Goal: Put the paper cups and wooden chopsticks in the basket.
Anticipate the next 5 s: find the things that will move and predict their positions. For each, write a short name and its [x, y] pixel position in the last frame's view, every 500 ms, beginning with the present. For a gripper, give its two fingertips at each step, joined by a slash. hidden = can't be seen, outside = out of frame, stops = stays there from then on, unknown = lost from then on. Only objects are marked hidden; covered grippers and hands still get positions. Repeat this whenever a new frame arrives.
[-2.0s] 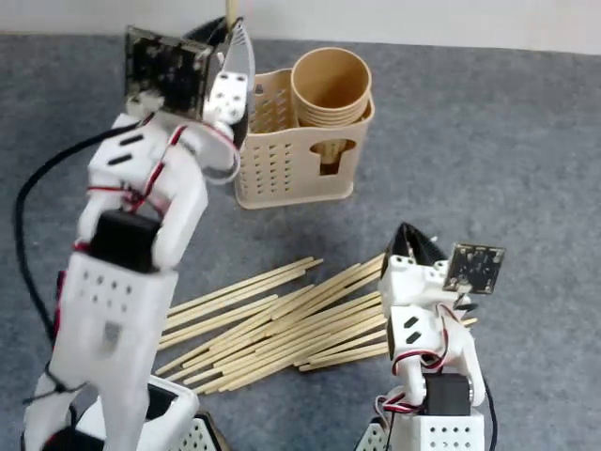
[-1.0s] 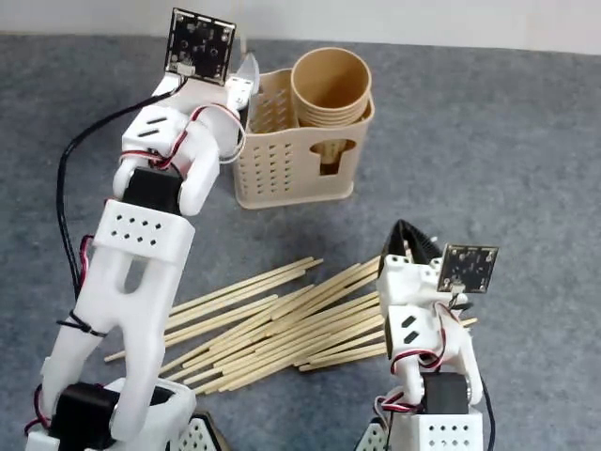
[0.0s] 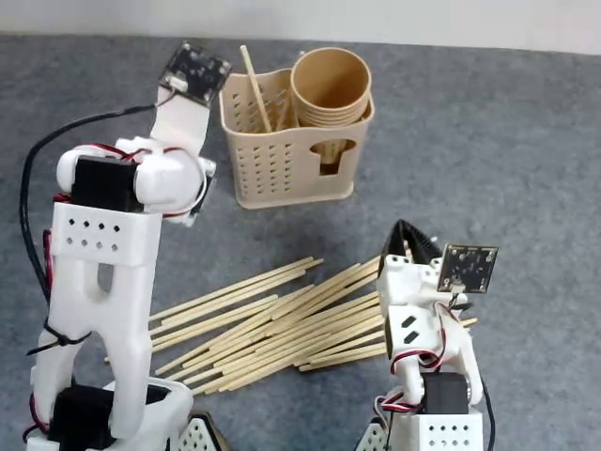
wooden chopstick: [225, 291] [225, 291] [225, 291] [226, 292] [227, 293] [226, 295] [223, 296] [225, 295] [218, 284] [208, 271] [217, 199]
wooden chopstick: [235, 297] [235, 297] [235, 297] [235, 297] [235, 295] [232, 296] [228, 299] [220, 303] [212, 293] [204, 279] [212, 211]
left gripper: [177, 183]/[197, 190] [189, 232]/[205, 242] [205, 269]/[218, 282] [225, 284]/[237, 298] [234, 282]/[244, 295] [237, 283]/[245, 295] [233, 286]/[240, 296] [233, 289]/[238, 296] [228, 274]/[234, 281] [223, 256]/[229, 261] [233, 165]/[242, 170]

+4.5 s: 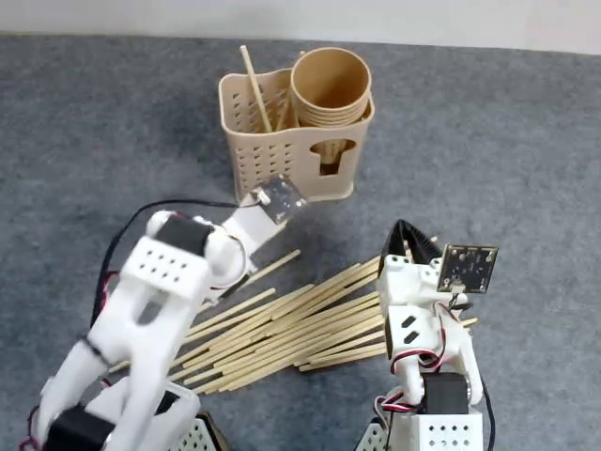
wooden chopstick: [208, 271] [217, 199] [225, 127] [229, 80] [239, 64] [250, 72] [256, 96] [245, 121] stops
wooden chopstick: [204, 279] [212, 211] [221, 143] [228, 95] [240, 79] [256, 88] [279, 109] stops
left gripper: [223, 256]/[229, 261] [233, 165]/[242, 170] [243, 75]/[254, 79] [228, 32]/[241, 34] [232, 17]/[245, 18] [242, 29]/[256, 30] [243, 67]/[264, 69] [228, 121]/[252, 127] [215, 187]/[236, 196] [212, 248]/[228, 260] [224, 265]/[238, 278]

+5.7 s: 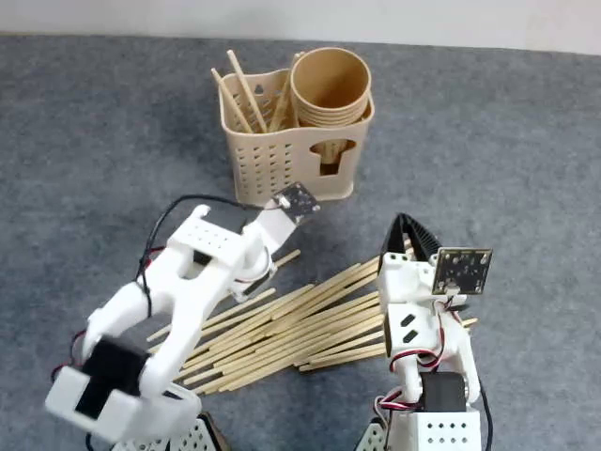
wooden chopstick: [205, 312] [206, 309] [204, 299] [194, 263] [203, 192] [221, 117] [225, 86] [233, 76] [242, 89] [248, 133] [249, 144]
left gripper: [236, 280]/[248, 294] [237, 278]/[246, 289] [235, 268]/[241, 274] [227, 217]/[235, 221] [221, 134]/[232, 137] [213, 76]/[226, 79] [216, 42]/[229, 44] [226, 41]/[238, 42] [239, 69]/[251, 71] [202, 72]/[224, 73] [186, 119]/[212, 122]

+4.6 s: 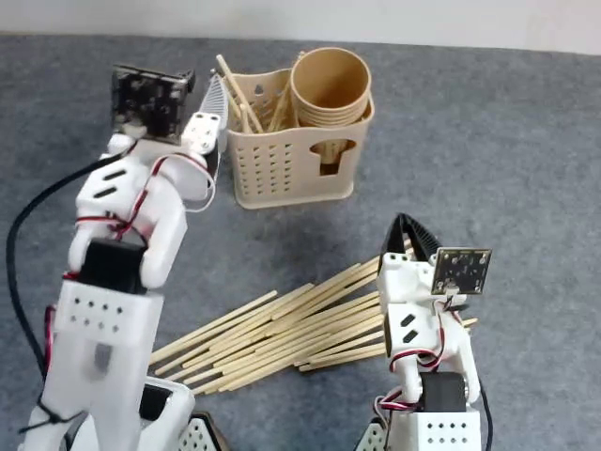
wooden chopstick: [196, 334] [196, 334] [196, 334] [196, 334] [196, 334] [195, 334] [195, 331] [190, 319] [184, 286] [181, 243] [190, 185]
left gripper: [192, 71]/[216, 72] [185, 131]/[211, 134] [187, 204]/[213, 210] [208, 278]/[228, 288] [221, 304]/[236, 316] [227, 308]/[239, 320] [231, 306]/[238, 315] [226, 288]/[232, 294] [220, 241]/[228, 246] [217, 179]/[226, 184] [211, 118]/[222, 122]

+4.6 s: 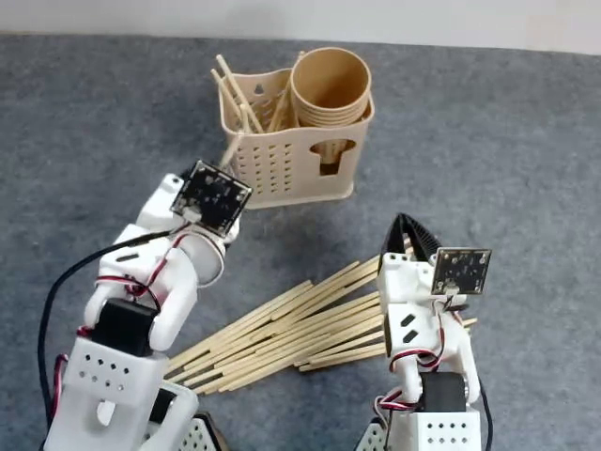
wooden chopstick: [180, 235] [192, 173] [204, 111] [217, 73] [231, 73] [235, 122] [234, 134] stops
left gripper: [216, 167]/[225, 172] [210, 106]/[221, 109] [204, 44]/[217, 46] [206, 14]/[220, 14] [220, 29]/[236, 29] [224, 54]/[246, 55] [212, 87]/[236, 90] [189, 159]/[205, 160] [190, 189]/[200, 189] [191, 219]/[195, 219] [195, 220]/[200, 220]
right gripper: [400, 214]/[406, 214] [398, 214]/[404, 214] [396, 214]/[402, 214] [395, 214]/[401, 214] [395, 214]/[401, 214] [395, 214]/[401, 214] [395, 214]/[401, 214] [395, 214]/[401, 214] [395, 224]/[401, 224] [394, 234]/[400, 234] [393, 235]/[400, 235]

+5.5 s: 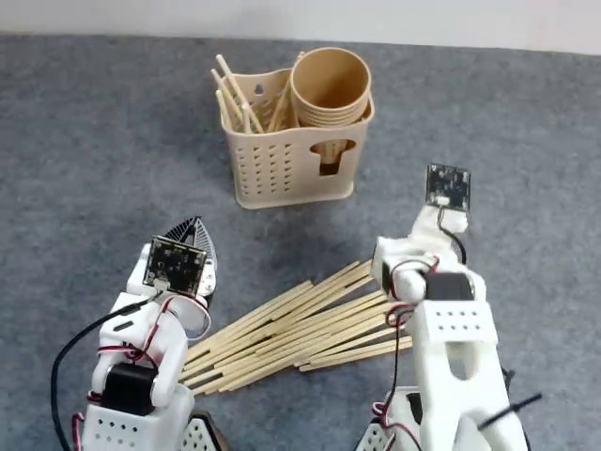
wooden chopstick: [352, 285] [352, 285] [349, 295] [347, 305] [348, 301] [349, 283] [342, 256] [339, 170] [339, 74] [300, 58] [268, 86]
wooden chopstick: [319, 303] [320, 305] [332, 336] [345, 367] [352, 386] stops
wooden chopstick: [346, 292] [347, 293] [361, 304] [375, 315] [385, 325] [389, 329] [389, 329] [389, 329] [389, 329] [389, 329] hidden
left gripper: [195, 217]/[200, 217] [195, 217]/[200, 217] [195, 217]/[200, 217] [195, 217]/[200, 217] [195, 217]/[200, 217] [189, 216]/[193, 216] [177, 215]/[182, 215] stops
right gripper: [389, 256]/[402, 259] [387, 261]/[403, 268] [385, 257]/[398, 264] [384, 254]/[393, 259] [384, 245]/[392, 249] [386, 227]/[393, 231] [376, 187]/[385, 191] [363, 107]/[376, 109] [367, 21]/[386, 23] [327, 2]/[345, 2] [261, 34]/[276, 34]

